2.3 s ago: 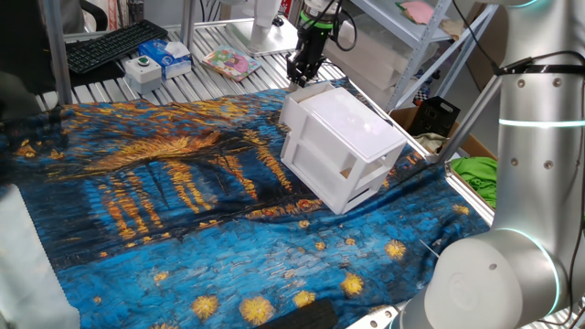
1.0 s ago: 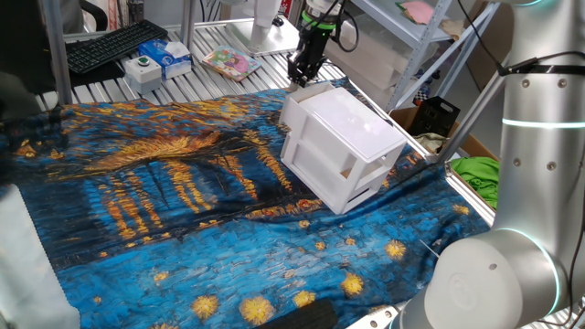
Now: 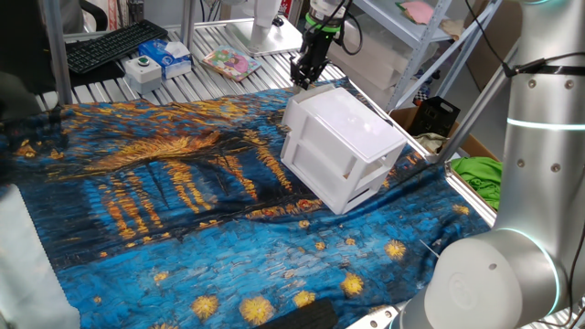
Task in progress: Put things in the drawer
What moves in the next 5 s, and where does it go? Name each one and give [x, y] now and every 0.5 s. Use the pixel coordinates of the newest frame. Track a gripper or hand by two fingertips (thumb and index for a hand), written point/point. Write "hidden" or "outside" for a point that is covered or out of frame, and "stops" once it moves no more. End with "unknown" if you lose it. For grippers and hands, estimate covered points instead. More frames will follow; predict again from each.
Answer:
white translucent plastic drawer: [334, 128] [337, 130] [340, 132] [342, 134] stops
gripper: [296, 93]/[302, 92] [298, 95]/[304, 94] [300, 96]/[306, 95] [302, 98]/[307, 96] [304, 99]/[309, 97] [304, 99]/[310, 98] [304, 99]/[310, 98] [303, 99]/[309, 98] [300, 99]/[314, 97] [296, 94]/[317, 91] [295, 90]/[311, 88]

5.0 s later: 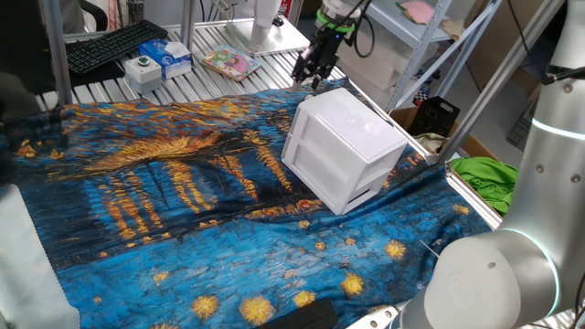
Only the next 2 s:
human hand: outside outside outside [101, 30]/[114, 23] [127, 28]/[137, 24]
gripper: [295, 90]/[311, 88] [286, 86]/[303, 83] [270, 80]/[284, 78] [266, 85]/[279, 83] [262, 82]/[276, 80]

